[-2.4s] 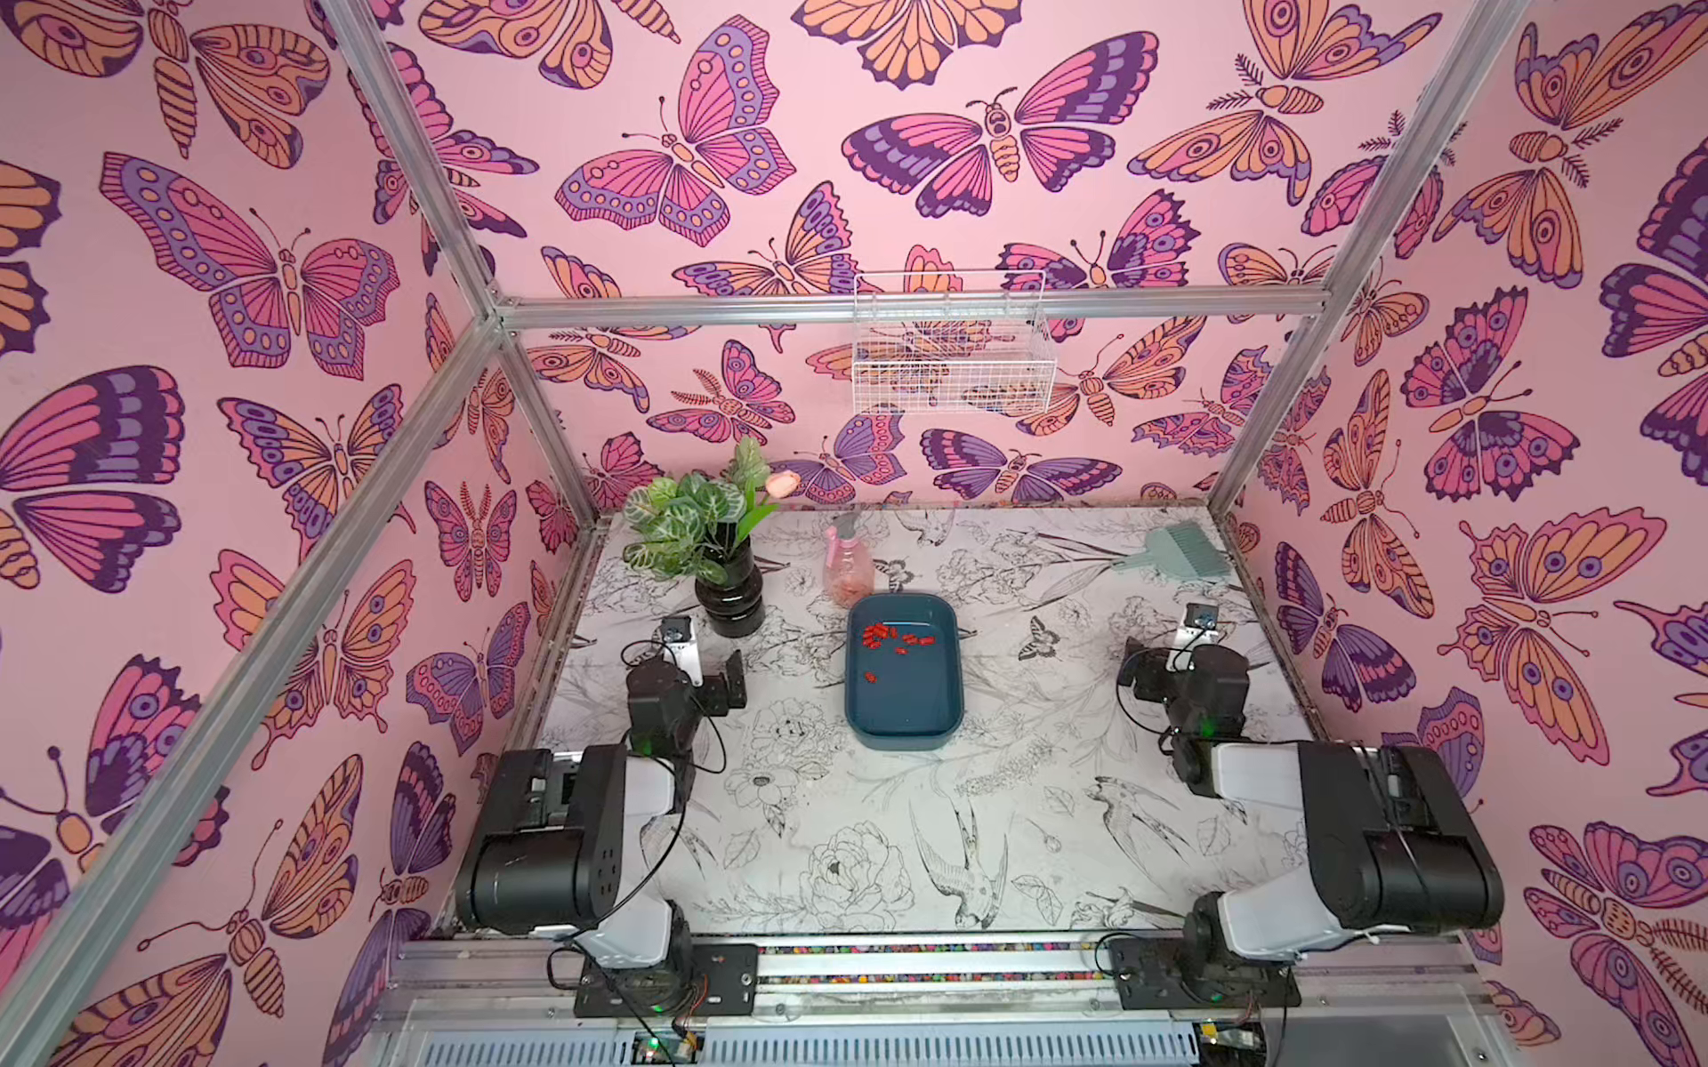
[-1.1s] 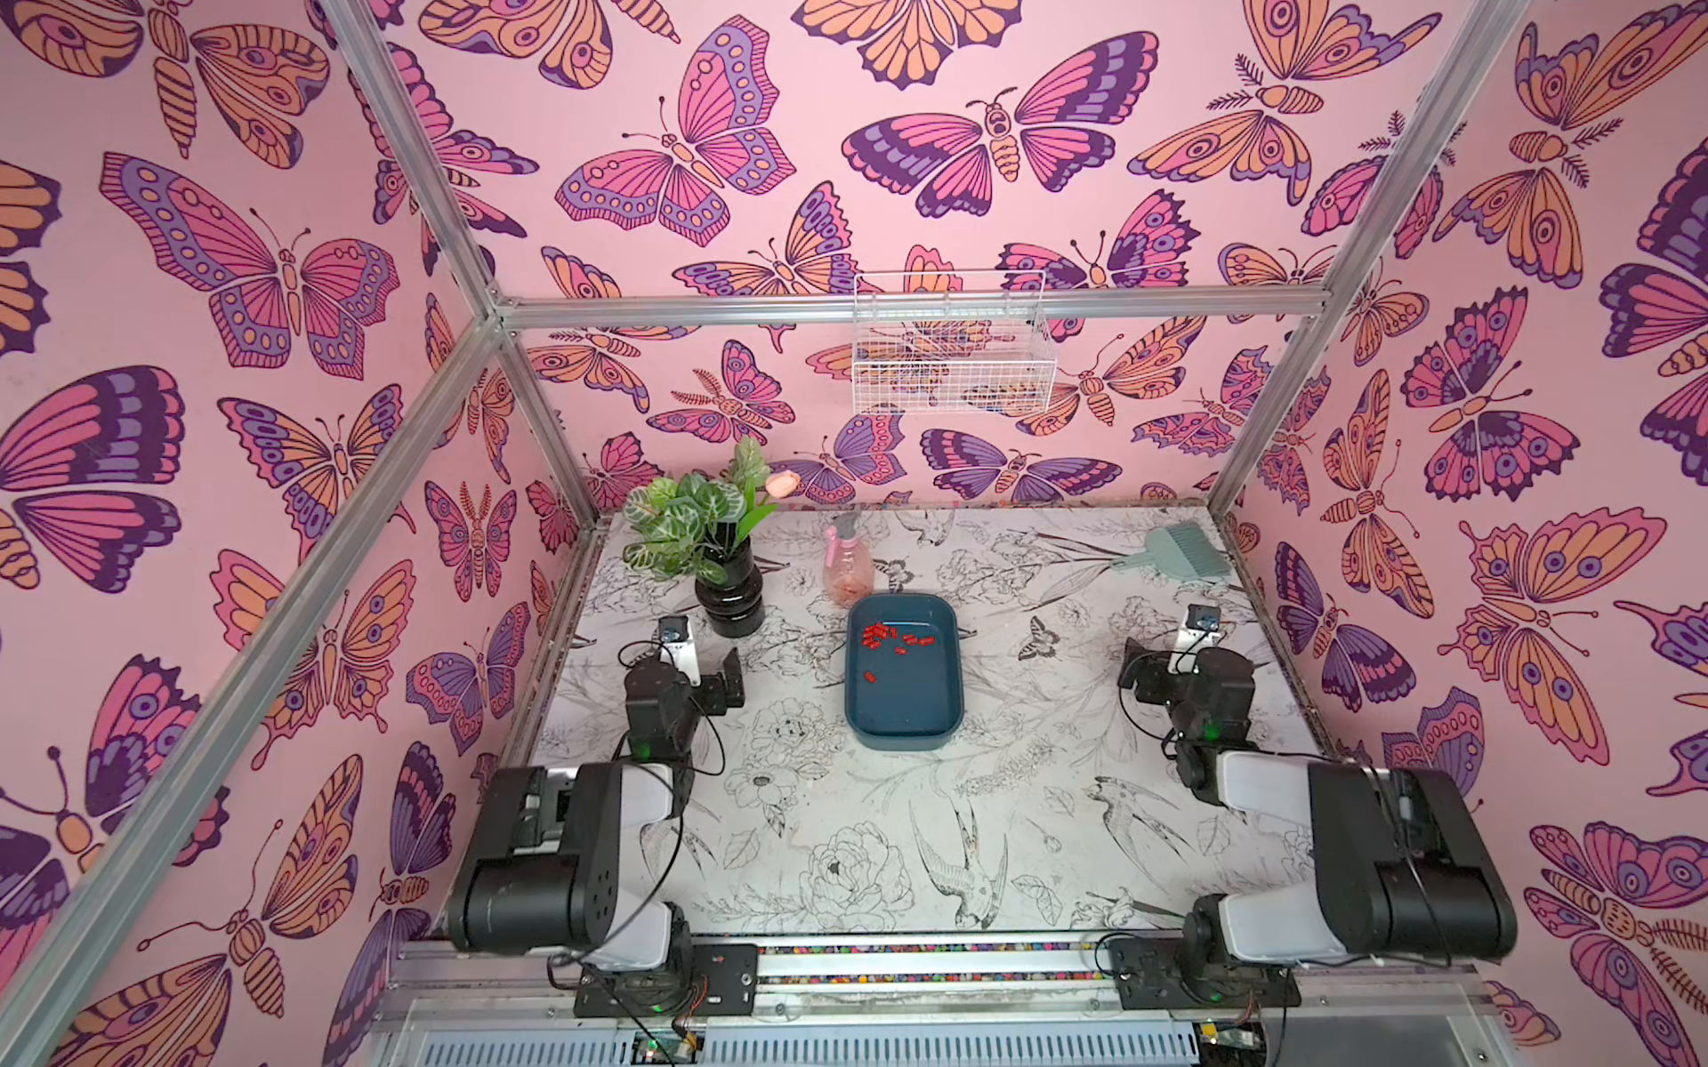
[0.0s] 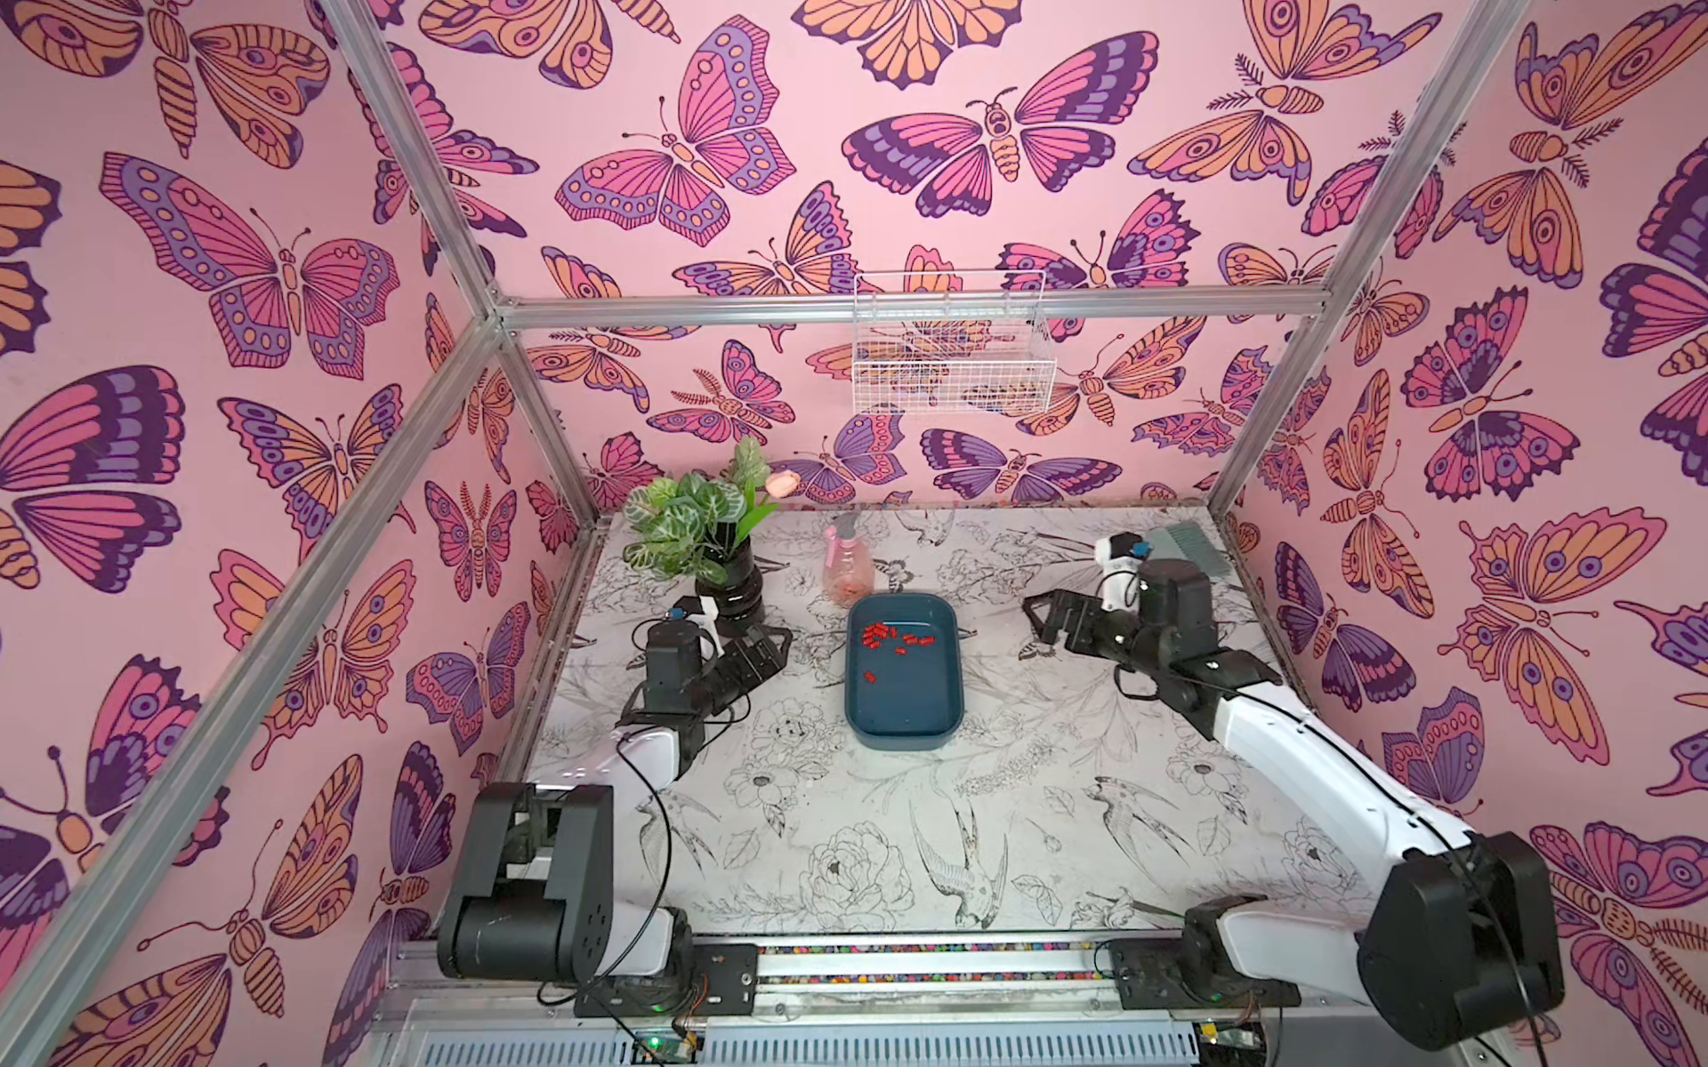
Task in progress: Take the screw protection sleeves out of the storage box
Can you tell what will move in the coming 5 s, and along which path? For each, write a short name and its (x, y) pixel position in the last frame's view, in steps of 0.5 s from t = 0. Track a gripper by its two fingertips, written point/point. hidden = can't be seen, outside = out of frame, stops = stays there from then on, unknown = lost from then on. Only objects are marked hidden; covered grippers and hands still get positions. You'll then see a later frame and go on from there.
robot's left gripper: (751, 662)/(789, 634) (772, 664)/(804, 639) (785, 659)/(811, 636) (797, 652)/(818, 635) stops
robot's right gripper: (1026, 604)/(1075, 615) (935, 634)/(970, 629) (881, 662)/(913, 652) (868, 676)/(894, 666) (860, 681)/(879, 672) (865, 677)/(873, 674) (867, 676)/(869, 675) (872, 668)/(874, 667) (902, 665)/(904, 664) (978, 653)/(981, 652) (1004, 678)/(1007, 678)

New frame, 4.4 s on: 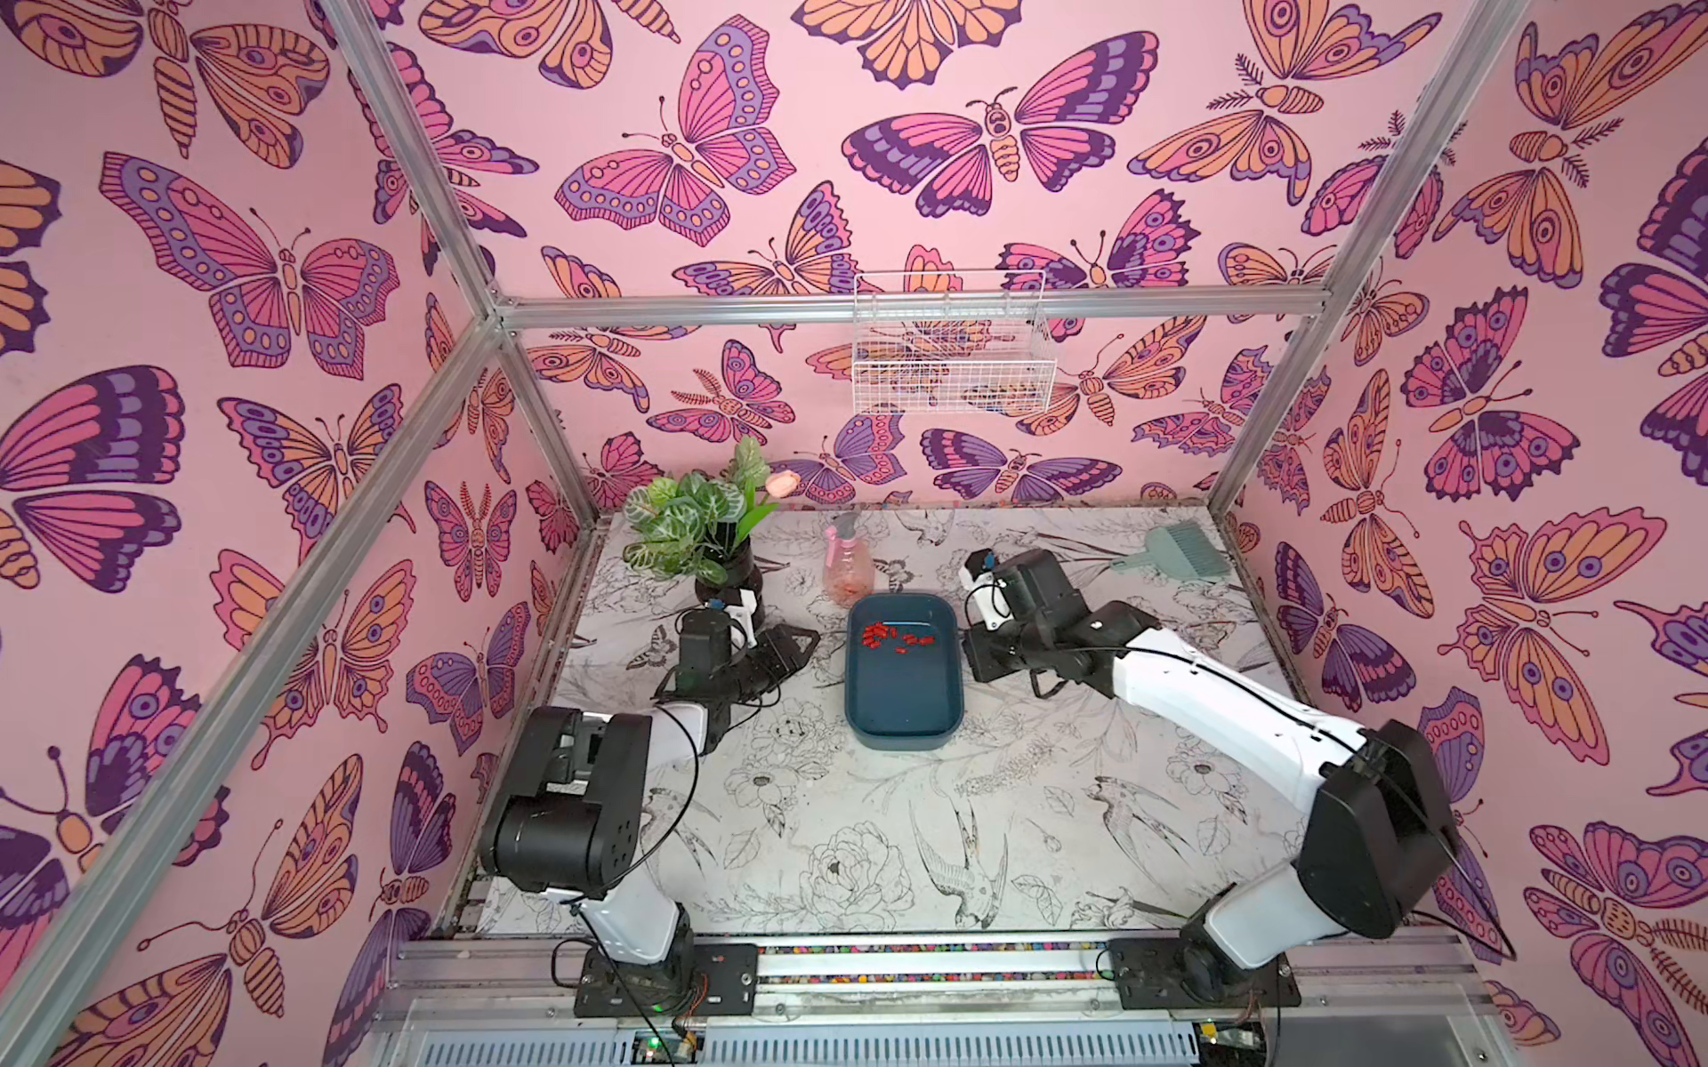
robot's right gripper: (964, 649)/(967, 648) (1003, 676)/(1006, 675) (1005, 700)/(1010, 699) (999, 705)/(1005, 705) (999, 711)/(1006, 710) (997, 717)/(1005, 716) (993, 718)/(1008, 716) (989, 666)/(1006, 665) (915, 629)/(927, 625) (899, 641)/(910, 638) (893, 650)/(905, 646)

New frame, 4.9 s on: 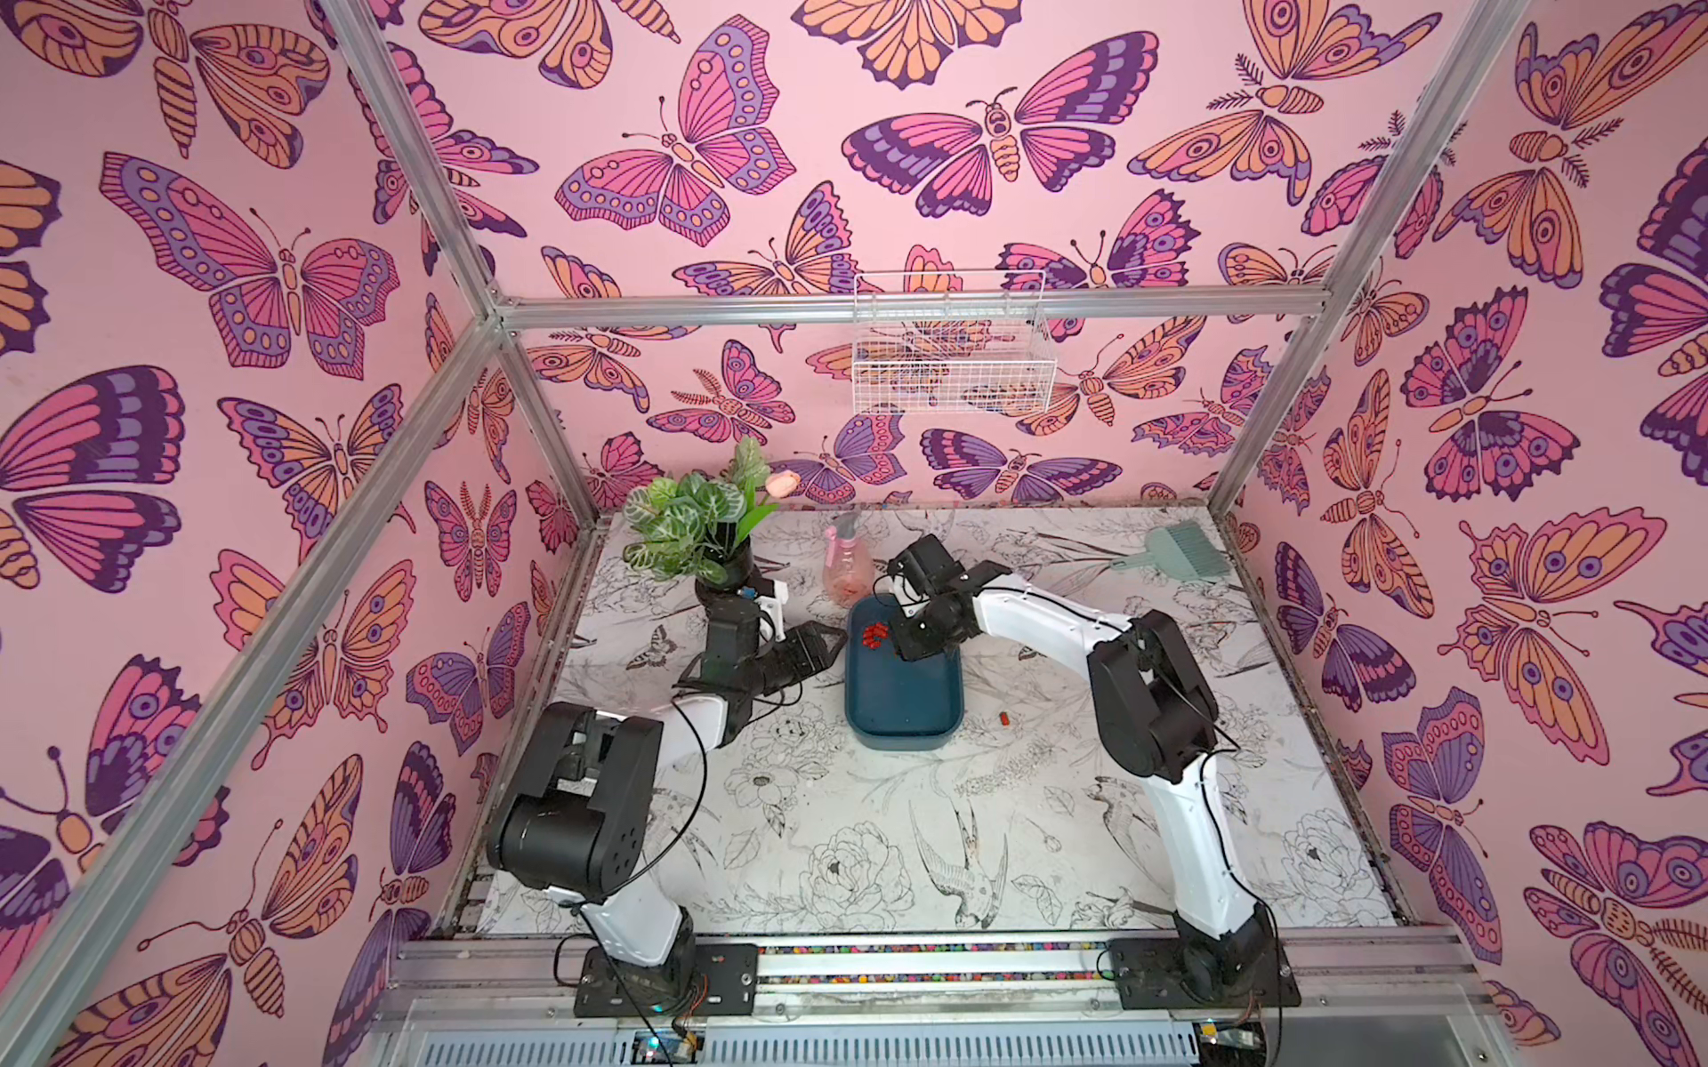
small red sleeve: (902, 651) (902, 651) (902, 651) hidden hidden hidden hidden hidden hidden (1020, 718) (1020, 718)
robot's right gripper: (895, 650)/(907, 646) (889, 653)/(904, 648) (886, 649)/(900, 645) (891, 648)/(894, 647) (904, 640)/(907, 639) (976, 663)/(979, 662) (1015, 704)/(1019, 703) (1012, 720)/(1015, 720) (1017, 715)/(1022, 715) stops

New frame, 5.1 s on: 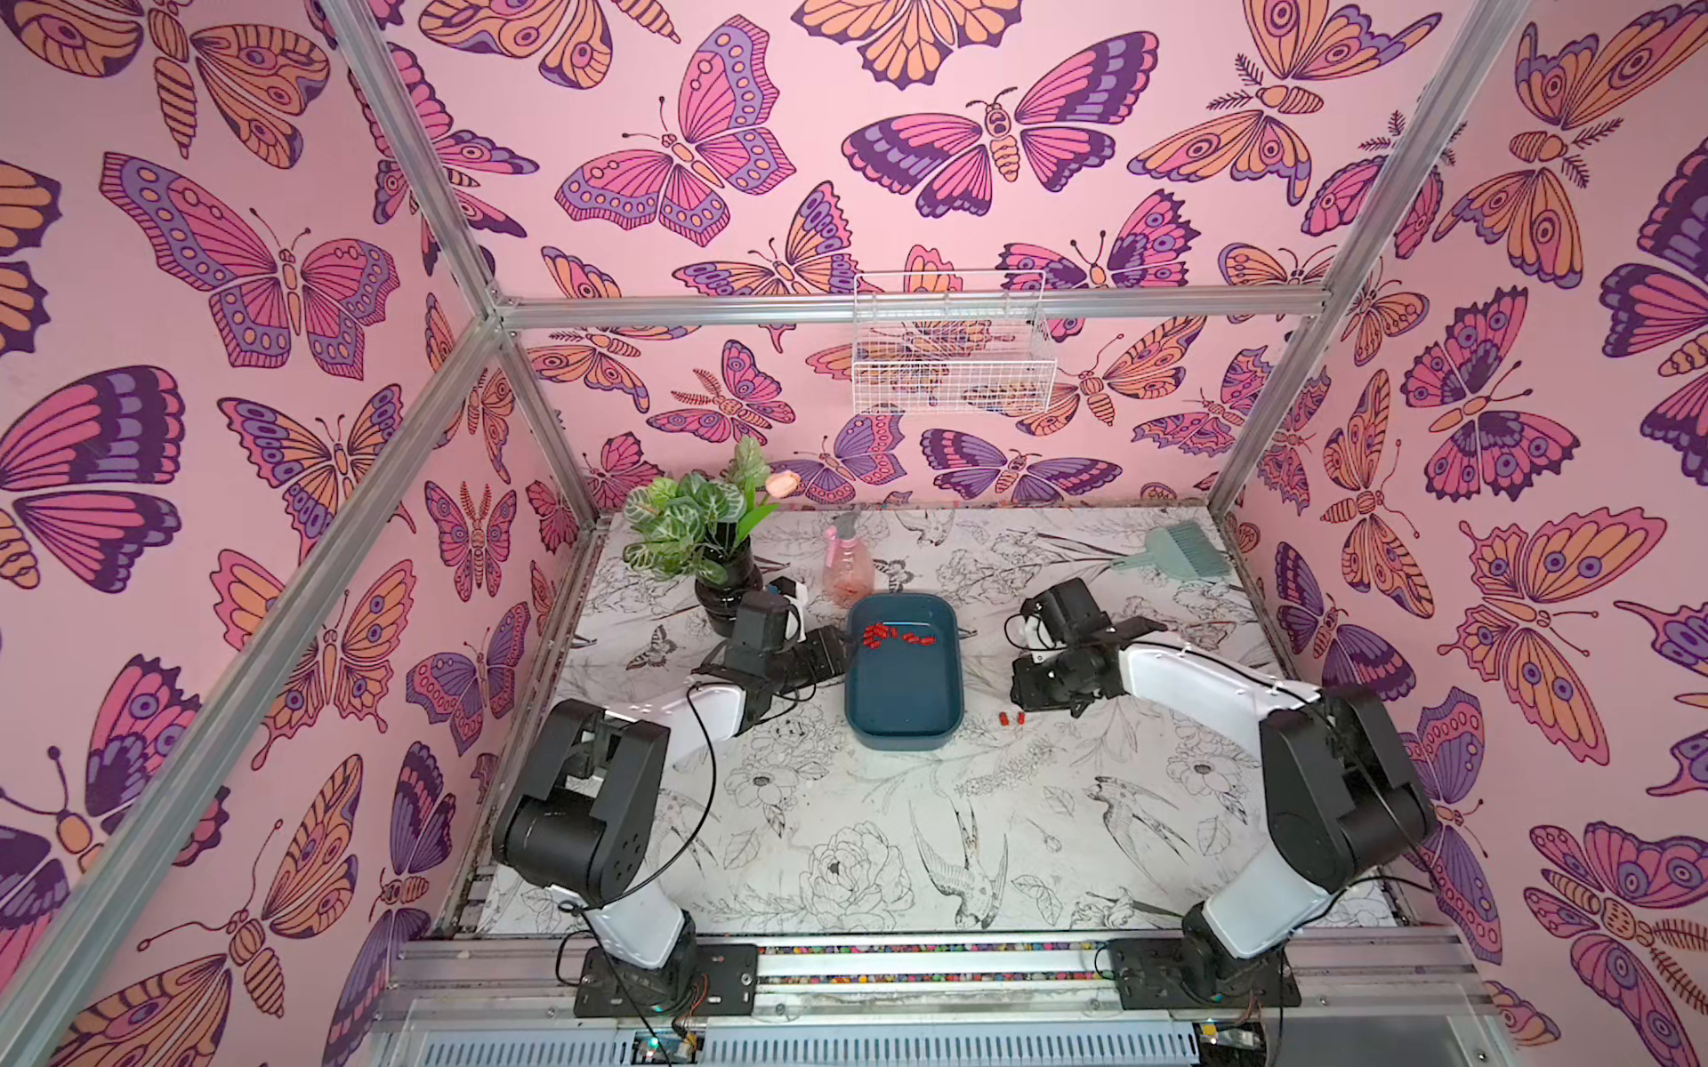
robot's right gripper: (1012, 698)/(1028, 697) (978, 629)/(992, 628) (897, 643)/(910, 641) (875, 639)/(888, 637) (869, 648)/(884, 645) (864, 644)/(880, 641) (863, 642)/(877, 639) (862, 643)/(876, 640) (869, 648)/(876, 647) (887, 651)/(890, 650) (892, 655)/(906, 652)

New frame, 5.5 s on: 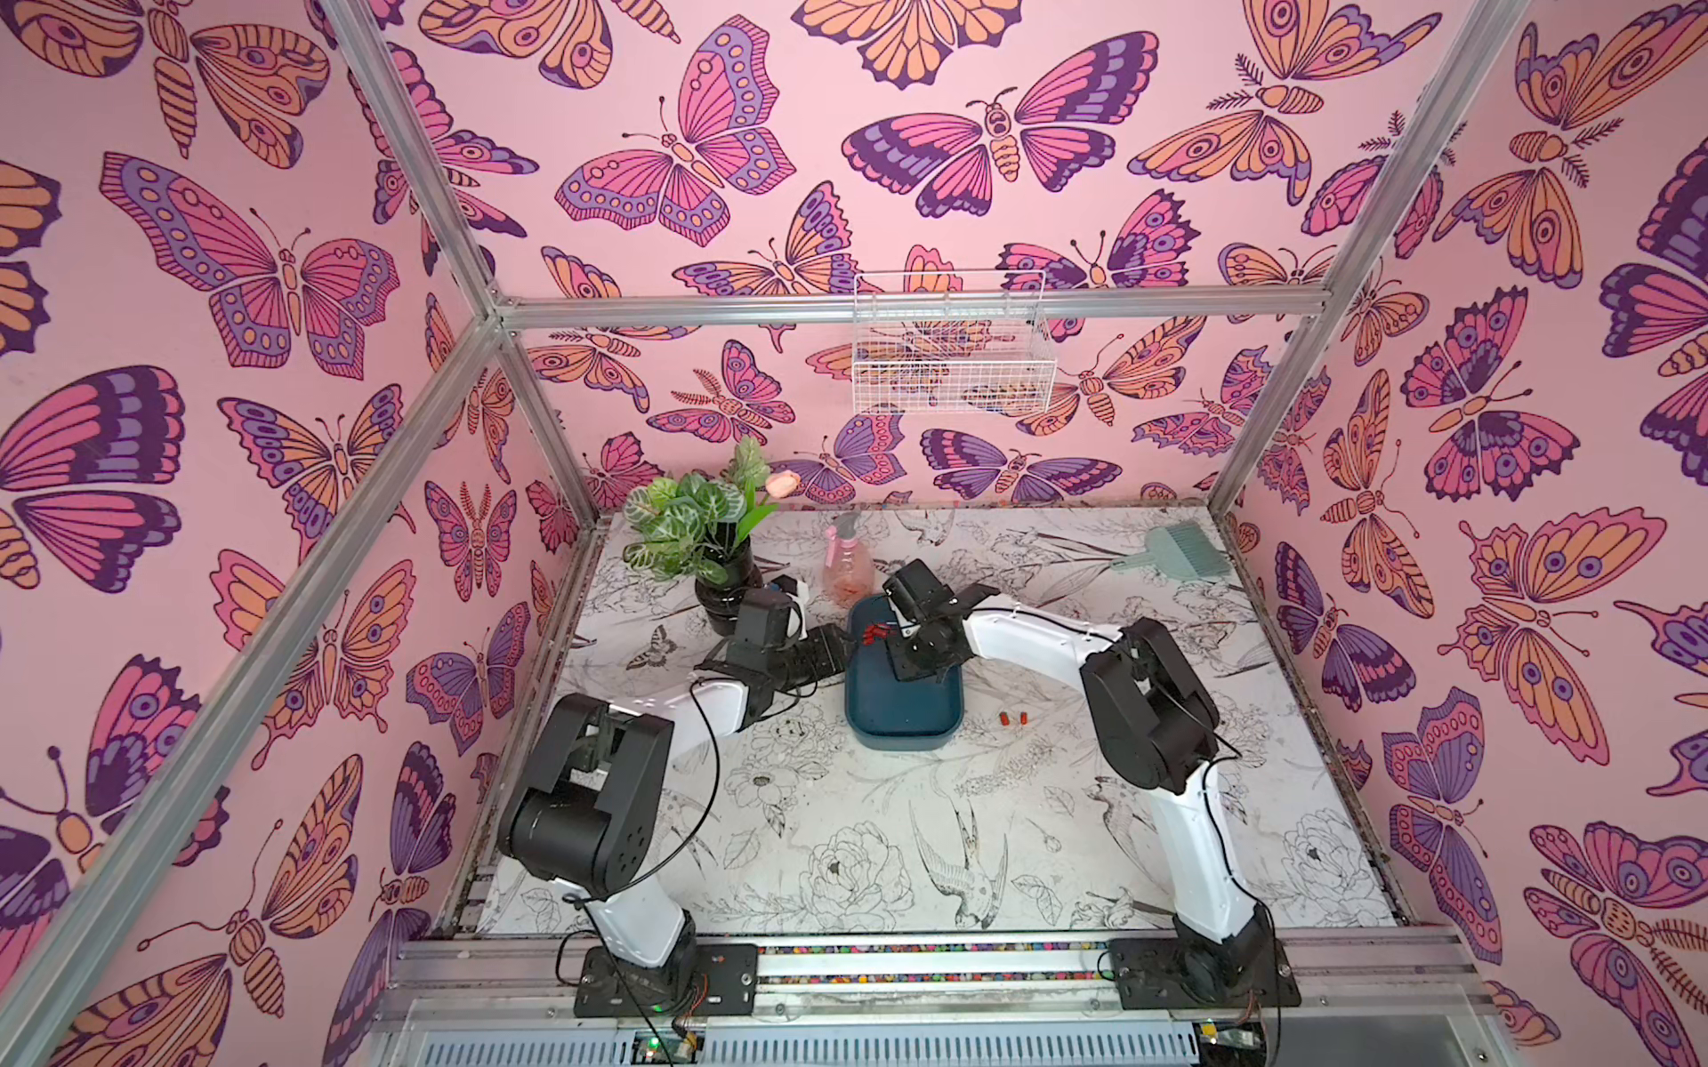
robot's right gripper: (897, 668)/(912, 665) (898, 664)/(907, 662) (902, 662)/(906, 661) (931, 633)/(935, 632) (987, 655)/(992, 655) (1017, 666)/(1021, 666) (1014, 681)/(1017, 681) (1008, 699)/(1012, 699) (1004, 698)/(1010, 698) (1002, 688)/(1018, 688) (956, 607)/(972, 605)

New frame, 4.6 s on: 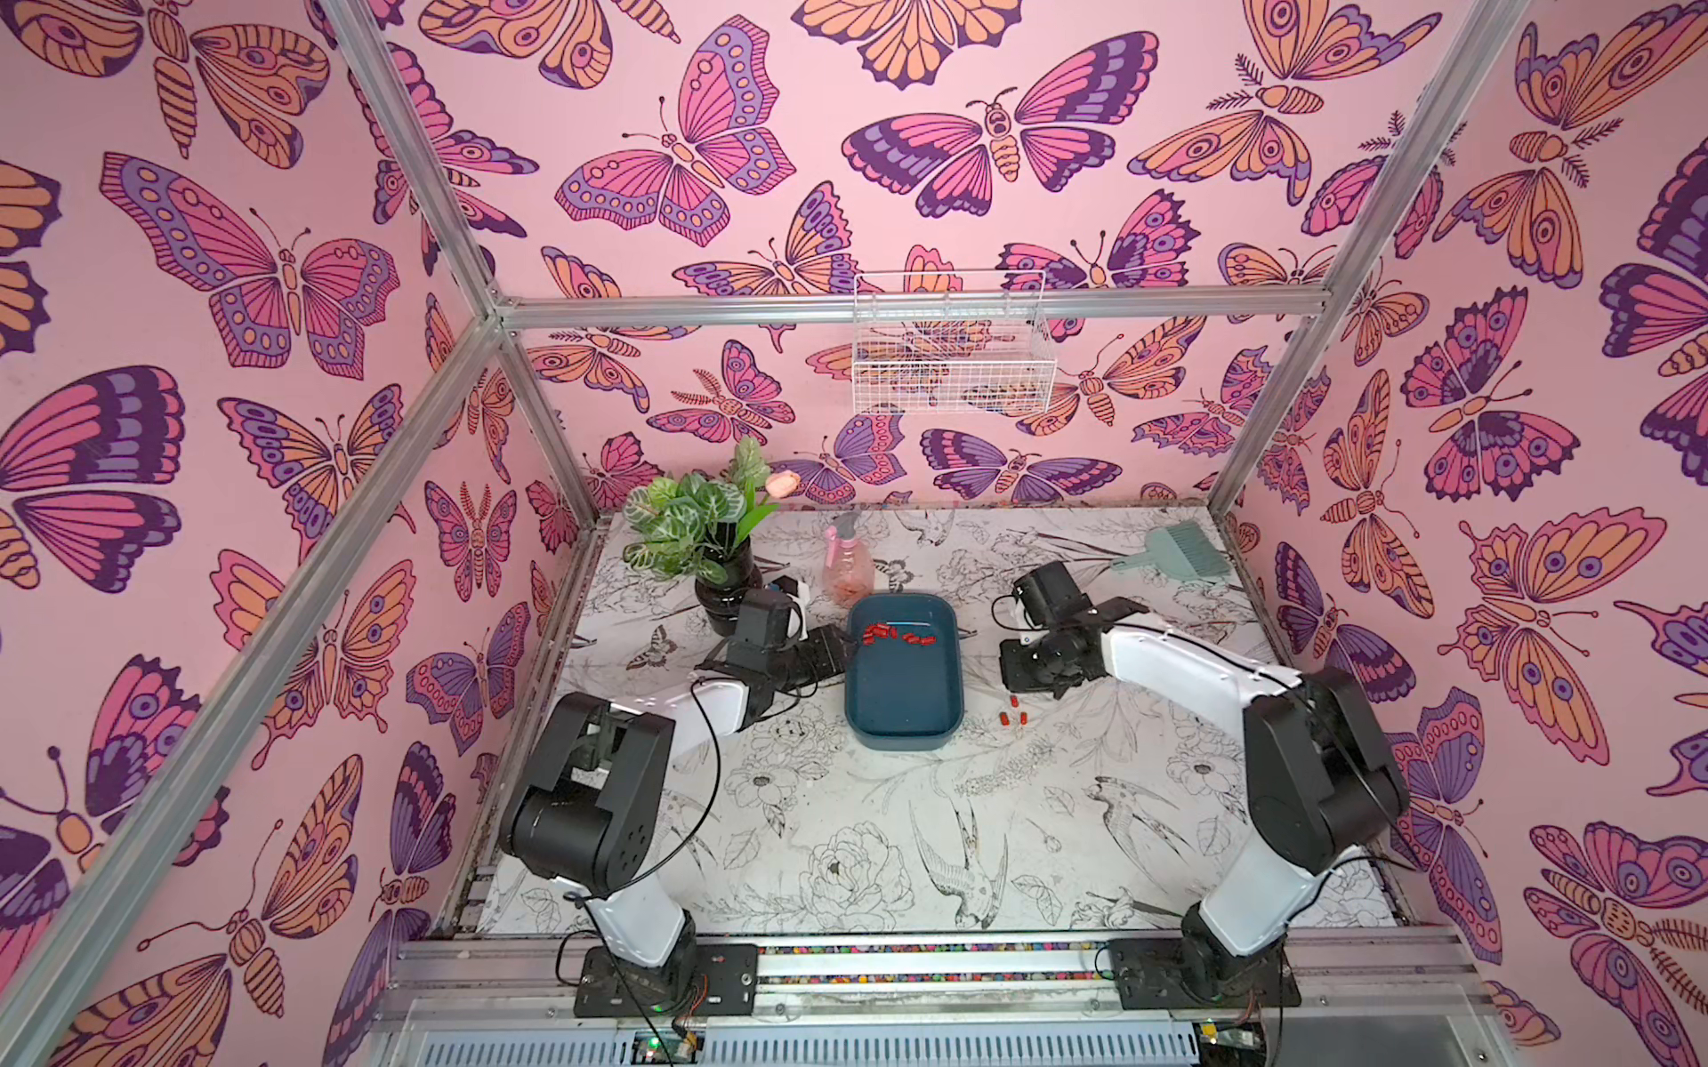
robot's right gripper: (1003, 679)/(1019, 679) (945, 603)/(960, 601) (906, 615)/(915, 614) (898, 624)/(904, 623) (894, 628)/(900, 627) (890, 633)/(899, 630) (885, 632)/(896, 629) (884, 632)/(893, 630) (891, 634)/(892, 633) (897, 635)/(897, 635) (919, 627)/(919, 627)

